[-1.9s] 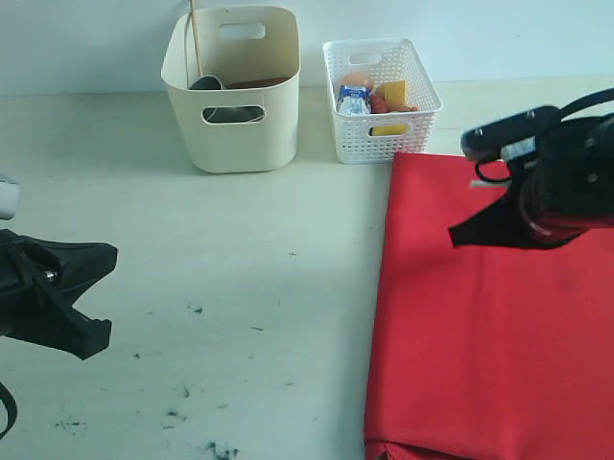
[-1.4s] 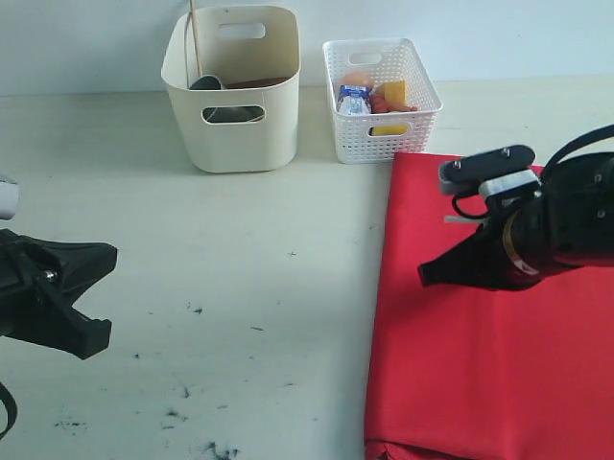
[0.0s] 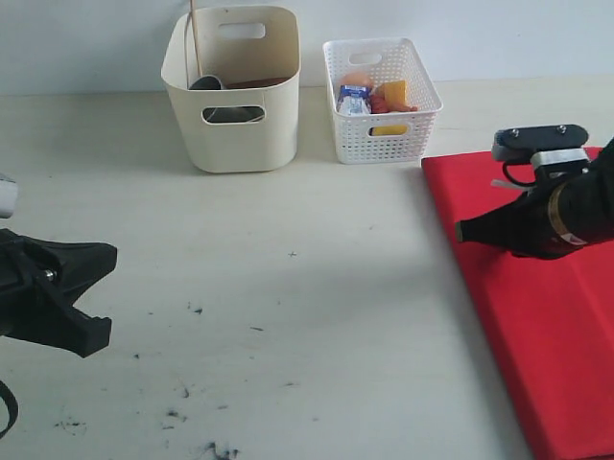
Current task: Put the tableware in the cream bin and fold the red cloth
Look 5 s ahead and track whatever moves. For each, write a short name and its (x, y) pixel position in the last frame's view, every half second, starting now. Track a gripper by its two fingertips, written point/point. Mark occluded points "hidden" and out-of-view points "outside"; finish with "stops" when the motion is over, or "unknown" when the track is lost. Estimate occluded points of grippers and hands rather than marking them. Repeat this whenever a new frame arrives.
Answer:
red cloth: (543, 285) (544, 276) (540, 251) (531, 214) (528, 199) (526, 185) (525, 174) stops
robot's left gripper: (133, 257)/(135, 258) (133, 257)/(135, 258) (129, 268)/(131, 269) (129, 269)/(131, 270) (130, 267)/(132, 268) (129, 268)/(131, 269) (129, 268)/(131, 269) (137, 244)/(139, 245) (65, 161)/(67, 162) (8, 127)/(11, 128) outside
robot's right gripper: (503, 238)/(503, 238) (522, 217)/(522, 217) outside (581, 205)/(582, 206) (582, 191)/(582, 191) (606, 224)/(606, 224) (586, 179)/(586, 179) outside outside outside outside

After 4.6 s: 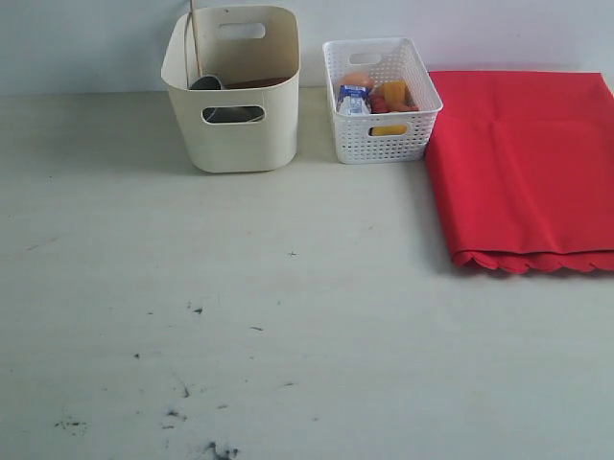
robot's left gripper: (5, 126)/(8, 127) outside outside stops
robot's right gripper: outside outside outside outside outside outside (595, 81)/(596, 81) outside outside outside outside

